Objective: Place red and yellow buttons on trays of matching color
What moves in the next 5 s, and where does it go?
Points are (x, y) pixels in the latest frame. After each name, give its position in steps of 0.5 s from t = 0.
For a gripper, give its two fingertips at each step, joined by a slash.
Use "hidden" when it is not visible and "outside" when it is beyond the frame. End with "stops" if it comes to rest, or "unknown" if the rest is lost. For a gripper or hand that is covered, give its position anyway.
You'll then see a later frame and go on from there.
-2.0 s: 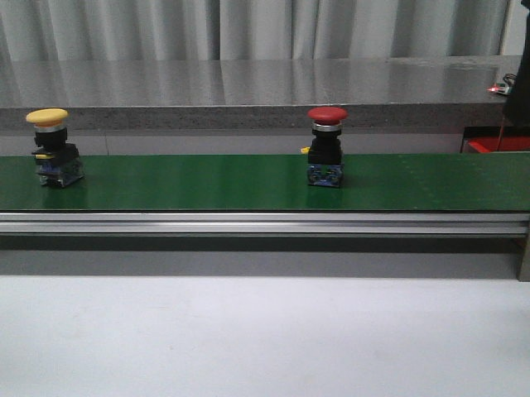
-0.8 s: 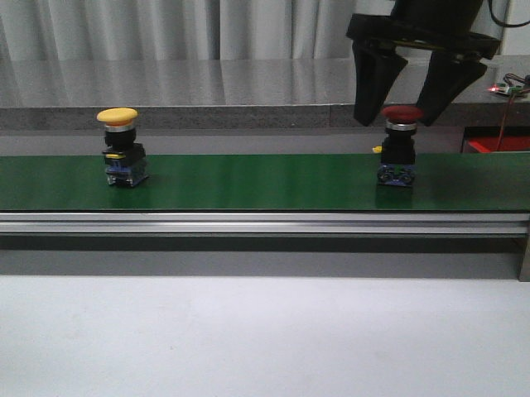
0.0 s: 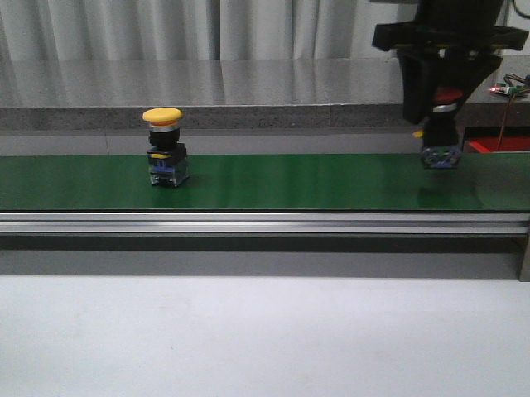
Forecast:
yellow push button: (166, 147) (192, 147) (218, 146) (247, 146) (277, 146) (307, 146) (336, 146) (365, 146) (394, 145) (424, 145) (453, 145)
robot's right gripper: (415, 119)/(443, 117) outside outside outside outside outside (526, 47)/outside (407, 56)/(451, 58) (370, 78)/(412, 82) (400, 121)/(440, 114) (422, 129)/(448, 125)

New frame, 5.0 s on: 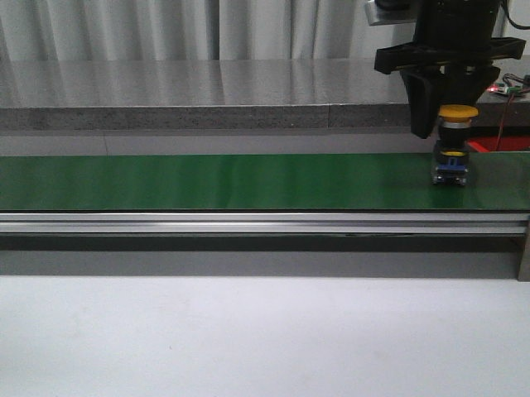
yellow push button: (453, 145) (475, 98) hidden hidden hidden hidden hidden hidden hidden hidden hidden
robot's right gripper: (422, 129)/(448, 125) (448, 83)/(476, 78) outside outside outside outside outside outside outside outside outside

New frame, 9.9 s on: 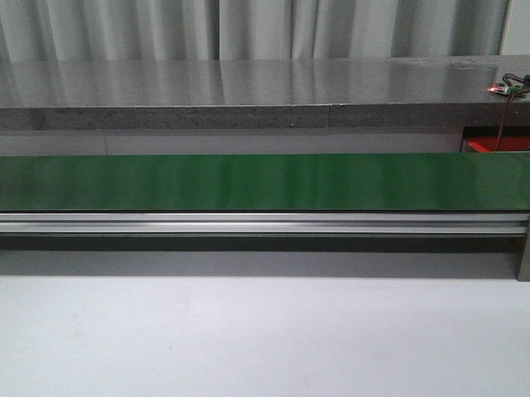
red push button: hidden hidden (2, 164) (15, 156) (38, 154) (65, 154) (94, 154) (116, 154) (137, 154) (159, 154) (184, 154)

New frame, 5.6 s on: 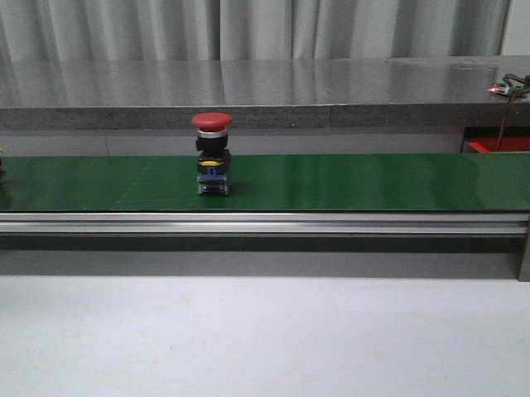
red push button: (214, 154) (241, 153) (267, 153) (291, 153) (313, 152) (339, 150) (494, 72) hidden hidden hidden hidden
yellow push button: (1, 165) (15, 160) (30, 155) (47, 153) (69, 153) (94, 153) (119, 153) (147, 153) (177, 152) (205, 152) (225, 152)
robot's right gripper: outside outside (430, 20)/(462, 22) (323, 59)/(369, 62) (304, 99)/(348, 100) (321, 128)/(348, 126) (478, 54)/(511, 52) outside outside outside outside

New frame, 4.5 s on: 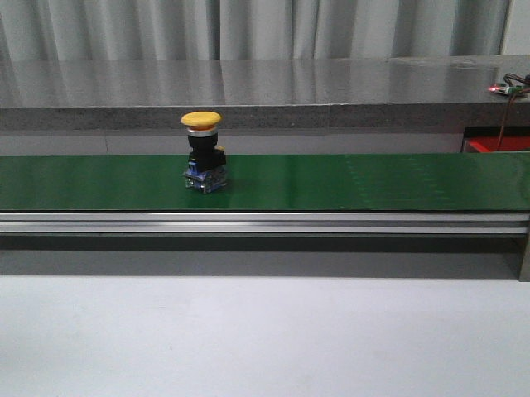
yellow push button: (205, 152) (225, 152) (253, 152) (281, 152) (310, 152) (342, 151) (373, 151) (403, 151) (431, 150) (447, 147) hidden
robot's right gripper: outside outside outside outside (436, 6)/(479, 7) (367, 33)/(409, 39) (354, 43)/(395, 47) (387, 95)/(428, 91) (412, 140)/(452, 132) (442, 110)/(473, 105) outside

